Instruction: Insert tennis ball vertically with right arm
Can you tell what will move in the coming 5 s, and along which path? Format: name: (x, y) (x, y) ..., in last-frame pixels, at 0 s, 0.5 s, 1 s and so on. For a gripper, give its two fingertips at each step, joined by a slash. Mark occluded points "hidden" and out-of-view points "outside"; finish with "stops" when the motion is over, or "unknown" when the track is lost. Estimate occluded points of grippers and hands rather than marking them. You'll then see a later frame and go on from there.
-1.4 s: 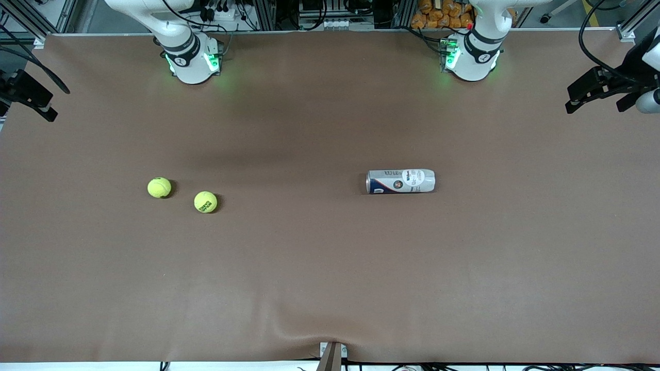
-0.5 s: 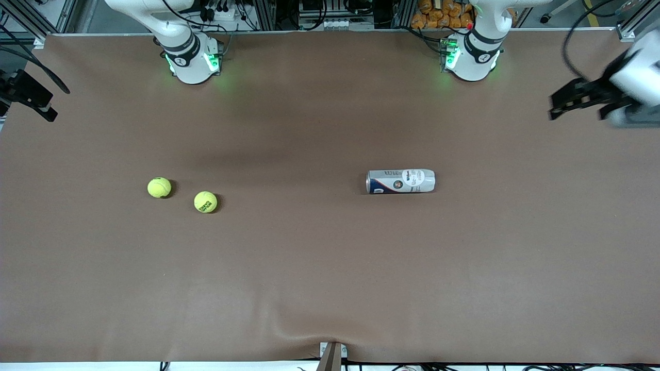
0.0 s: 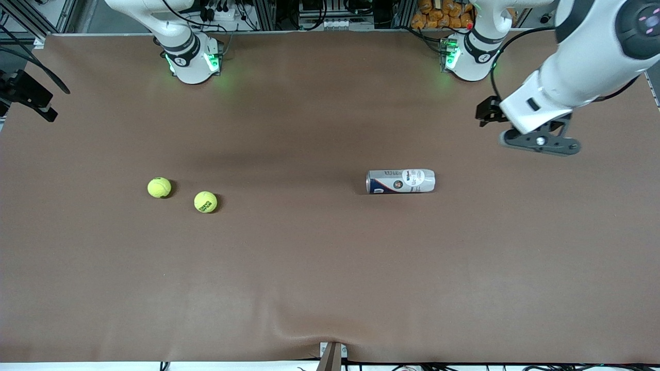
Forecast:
yellow tennis ball with black logo: (205, 202) (205, 202) (205, 202) (205, 202) (205, 202) (205, 202) (205, 202) (205, 202) (193, 200) (133, 188) (74, 169)
robot's left gripper: (482, 124)/(523, 130) (447, 135)/(483, 147) (440, 148)/(468, 169) (435, 156)/(456, 181) (430, 161)/(443, 189) (428, 160)/(434, 188) (427, 165)/(432, 191) stops
robot's right gripper: (7, 114)/(53, 118) (34, 141)/(78, 145) (83, 164)/(122, 166) (132, 182)/(164, 183) (162, 197)/(190, 199) (183, 201)/(208, 203) (190, 200)/(215, 203) (195, 201)/(213, 203) (184, 199)/(203, 201) (118, 187)/(141, 191) (62, 165)/(87, 170)

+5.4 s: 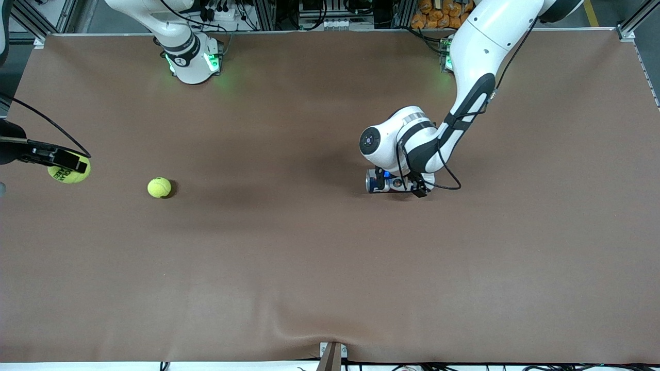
yellow tennis ball with black logo: (69, 166) (70, 167) (71, 168) (71, 168) (71, 168) (71, 168) (71, 168) (71, 168) (76, 169) (104, 172) (132, 175)
white and blue tennis ball can: (400, 181) (400, 182) (400, 182) (400, 183) (398, 185) (380, 187) (347, 192) (321, 196) (303, 191) (305, 193) (307, 196)
robot's left gripper: (424, 166)/(428, 190) (423, 168)/(427, 192) (423, 170)/(427, 191) (423, 171)/(427, 191) (423, 173)/(426, 193) (406, 178)/(410, 198) (368, 186)/(374, 207) (338, 195)/(346, 214) (306, 191)/(315, 211) (303, 195)/(313, 214) (303, 196)/(313, 215)
robot's right gripper: (58, 163)/(84, 168) (60, 164)/(85, 168) (60, 164)/(86, 168) (61, 164)/(86, 169) (61, 165)/(86, 169) (61, 165)/(86, 169) (61, 165)/(86, 169) (61, 165)/(86, 170) (61, 166)/(87, 170) (68, 166)/(94, 170) (121, 170)/(145, 177)

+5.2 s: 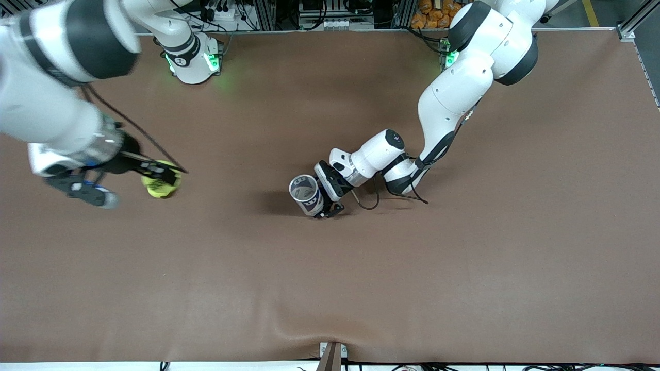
yellow tennis ball with black logo: (161, 177) (230, 176) (271, 173) (283, 178) (291, 183) (297, 187) (299, 186) (301, 186) (304, 193) (308, 202) (308, 203)
robot's right gripper: (149, 172)/(173, 181) (221, 170)/(241, 184) (264, 165)/(283, 180) (286, 164)/(305, 178) (291, 172)/(309, 186) (292, 176)/(309, 190) (293, 176)/(310, 190) (295, 175)/(312, 189) (291, 171)/(315, 192) (289, 172)/(313, 193) (234, 181)/(261, 202)

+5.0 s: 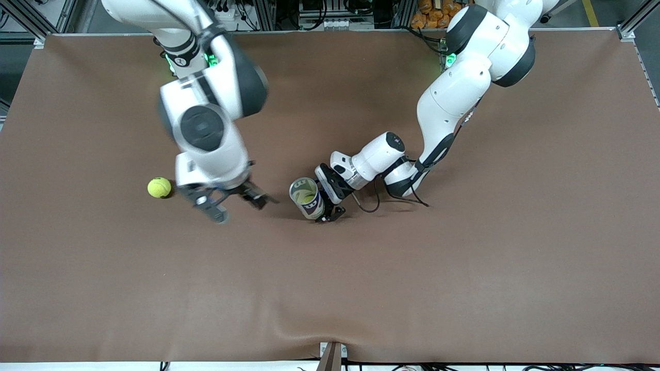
yellow tennis ball: (159, 188) (159, 188) (159, 188) (159, 188) (159, 188) (159, 188) (158, 187) (152, 187) (162, 187) (209, 186) (256, 185)
robot's right gripper: (226, 183)/(253, 204) (150, 194)/(182, 208) (100, 192)/(132, 196) (132, 192)/(160, 192) (140, 189)/(167, 188) (138, 188)/(165, 186) (143, 189)/(167, 187) (138, 189)/(158, 187) (143, 185)/(165, 186) (189, 177)/(211, 185) (248, 178)/(269, 190)

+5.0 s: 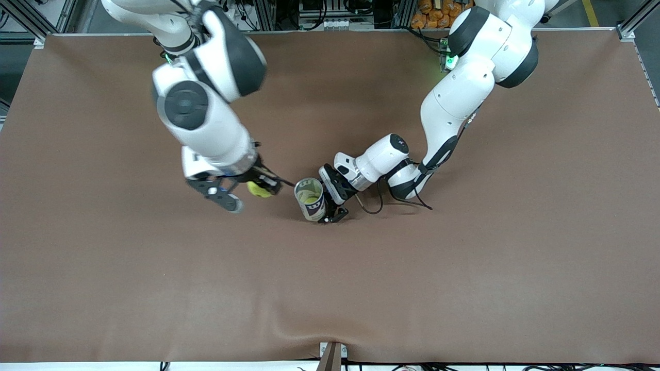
yellow tennis ball: (261, 184) (296, 184) (307, 187) (310, 190) (311, 194) stops
robot's left gripper: (308, 201)/(319, 222) (308, 201)/(319, 222) (308, 201)/(319, 222) (308, 201)/(319, 222) (308, 201)/(319, 222) (309, 201)/(321, 224) (309, 201)/(322, 224) (311, 199)/(324, 221) (316, 200)/(329, 223) (325, 201)/(339, 223) (338, 204)/(353, 227)
robot's right gripper: (254, 179)/(274, 190) (287, 176)/(307, 187) (299, 177)/(318, 189) (301, 181)/(320, 193) (297, 180)/(324, 196) (282, 185)/(309, 204) (195, 191)/(224, 211) (82, 178)/(115, 197) (9, 178)/(45, 192) (6, 175)/(46, 185) (7, 169)/(48, 178)

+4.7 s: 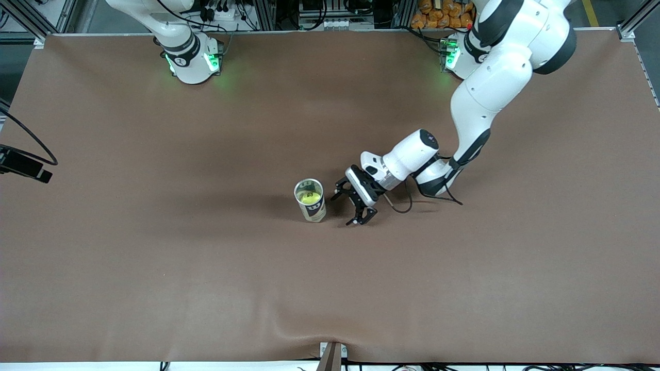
robot's left gripper: (332, 201)/(347, 224) (341, 207)/(357, 230) (347, 217)/(365, 241) (351, 239)/(373, 262) (343, 251)/(369, 274) (342, 259)/(370, 281) (344, 254)/(374, 275) (375, 231)/(411, 249) (436, 189)/(477, 201) (491, 160)/(535, 166) (518, 146)/(563, 148)
robot's right gripper: (7, 169)/(48, 178) (9, 170)/(49, 178) (16, 162)/(57, 168) (20, 131)/(61, 134) (13, 109)/(56, 111) outside/(48, 114) outside/(46, 111) outside/(43, 115) (0, 112)/(46, 118) stops

